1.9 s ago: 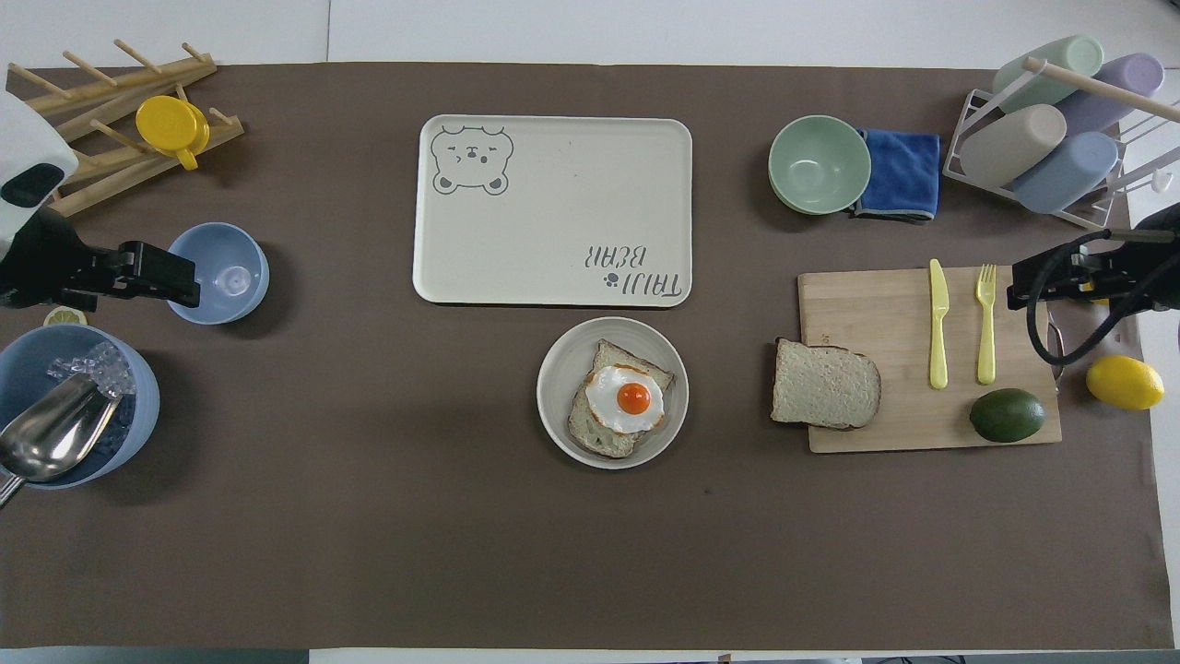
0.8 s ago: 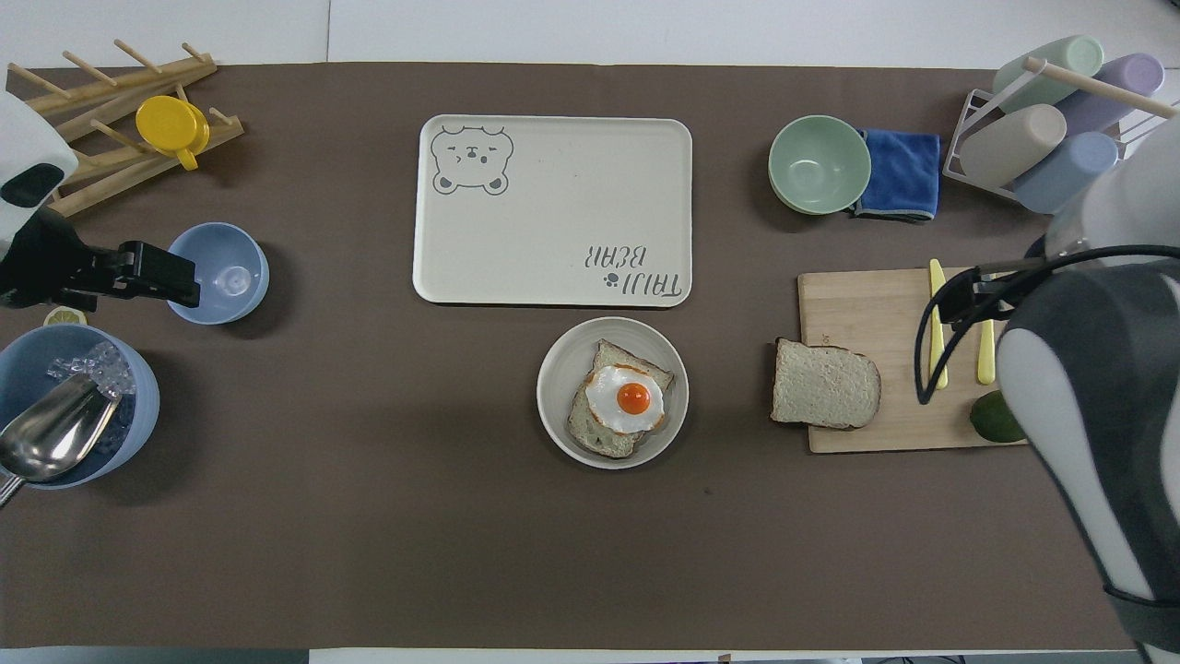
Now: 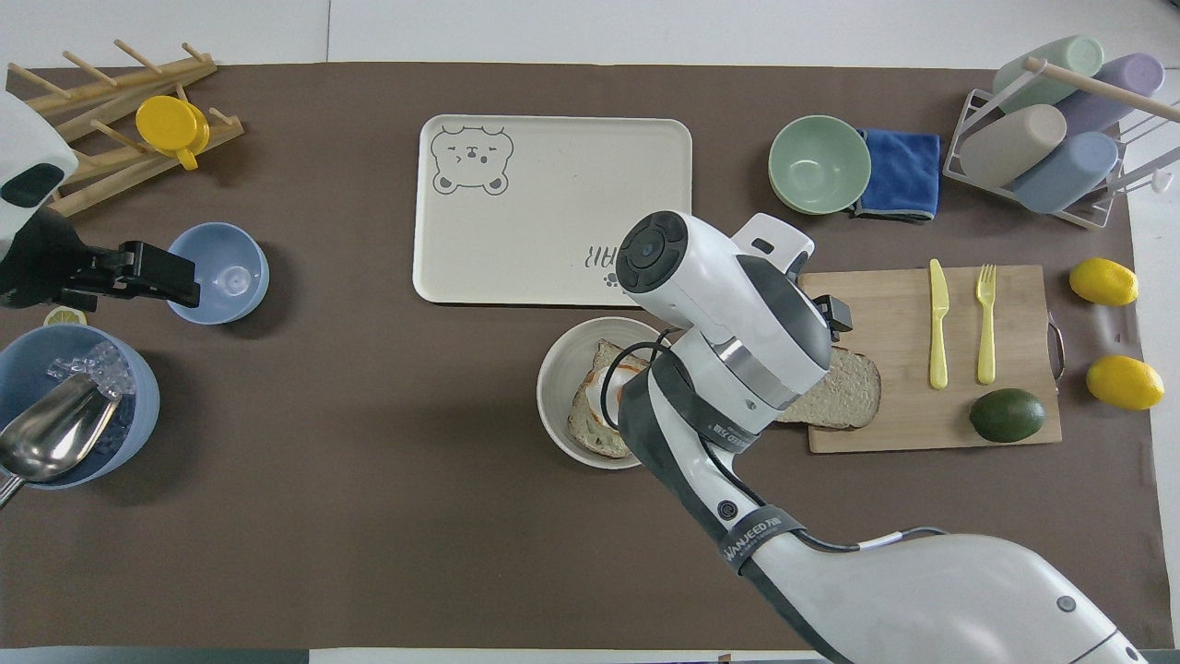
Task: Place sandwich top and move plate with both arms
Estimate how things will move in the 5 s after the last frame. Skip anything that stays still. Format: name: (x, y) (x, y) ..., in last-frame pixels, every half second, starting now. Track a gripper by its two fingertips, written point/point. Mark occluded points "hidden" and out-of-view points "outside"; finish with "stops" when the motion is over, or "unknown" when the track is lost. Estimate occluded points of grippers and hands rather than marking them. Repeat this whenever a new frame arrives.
plain bread slice: (824, 386) (824, 386) (824, 386) (824, 386) (827, 386) (799, 374) (747, 355) (659, 369) (628, 382) (622, 388) (620, 392)
robot's left gripper: (189, 293)/(91, 299) (188, 293)/(91, 299) (186, 293)/(89, 299) (186, 293)/(88, 299) (186, 293)/(88, 299) (185, 293)/(88, 299) (173, 291)/(76, 300) (152, 290)/(55, 301) (143, 289)/(46, 301) stops
robot's right gripper: (831, 331)/(760, 345) (826, 341)/(758, 344) (818, 362)/(753, 361) (825, 378)/(761, 378) (807, 390)/(780, 390) (790, 381)/(782, 382) (758, 354)/(748, 354) (660, 384)/(650, 384) (640, 395)/(631, 396) (628, 401)/(619, 401) (613, 402)/(603, 402)

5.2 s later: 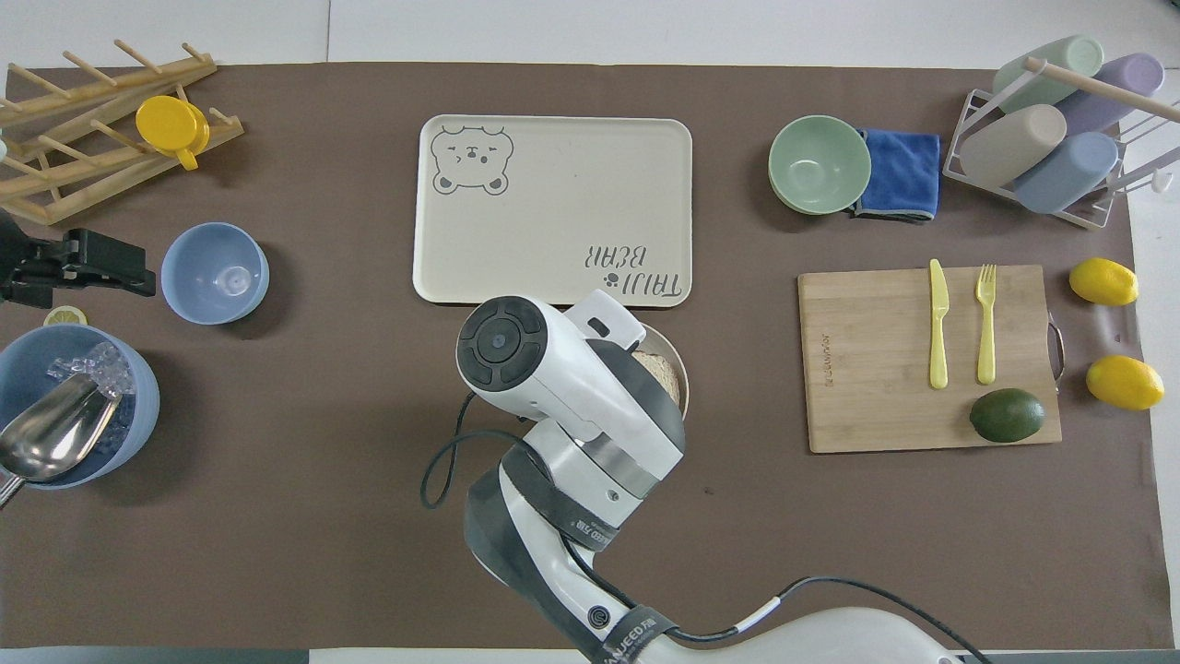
plain bread slice: (619, 393) (614, 393) (614, 393) (614, 393) (614, 393) (614, 393) (614, 393) (614, 393) (613, 393) (602, 372) (578, 323)
round white plate: (612, 393) (612, 393) (612, 393) (612, 393) (612, 393) (612, 393) (612, 393) (612, 393) (611, 393) (601, 373) (580, 327)
bread slice with fried egg: hidden hidden (619, 398) (619, 398) (619, 398) (619, 398) (619, 398) (619, 398) (619, 398) (608, 379) (585, 334)
robot's left gripper: (143, 282)/(45, 295) (152, 276)/(57, 289) (192, 284)/(103, 299) (379, 315)/(305, 328) (507, 361)/(441, 366) (541, 393)/(481, 396) (552, 394)/(502, 403) (547, 395)/(520, 400) (545, 399)/(535, 401) (541, 399)/(539, 399) (503, 342)/(501, 343)
robot's right gripper: (607, 399)/(592, 399) (598, 393)/(546, 392) (717, 314)/(637, 293) (923, 300)/(835, 290) (1066, 332)/(971, 331) (1065, 347)/(971, 346) (1078, 332)/(984, 329) (1091, 323)/(996, 320) (1119, 315)/(1024, 308) (1131, 310)/(1035, 302) (1137, 309)/(1040, 301)

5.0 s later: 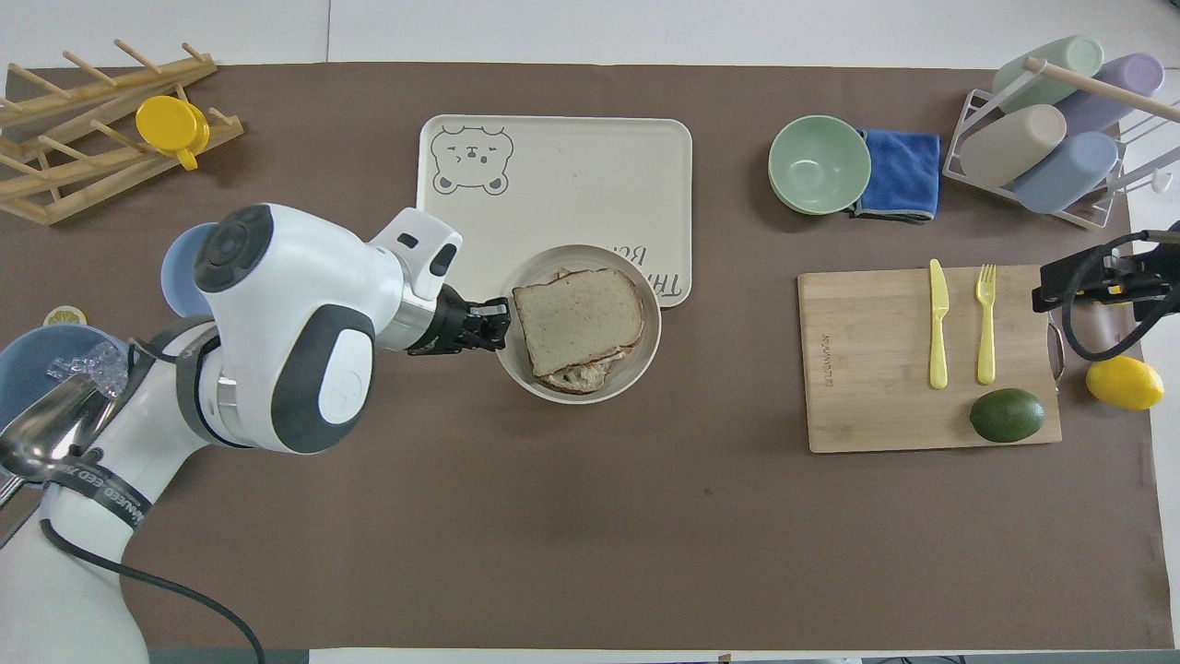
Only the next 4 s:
plain bread slice: (577, 321) (533, 205) (538, 177) stops
round white plate: (579, 325) (539, 209) (542, 181) (540, 188) stops
bread slice with fried egg: (584, 332) (544, 218) (548, 188) stops
robot's left gripper: (499, 337)/(497, 338) (456, 229)/(453, 230) (470, 203)/(468, 205) (472, 207)/(470, 208) (483, 196)/(448, 214) (366, 161)/(303, 192) (240, 194)/(158, 220) (144, 297)/(46, 315) (201, 312)/(104, 319)

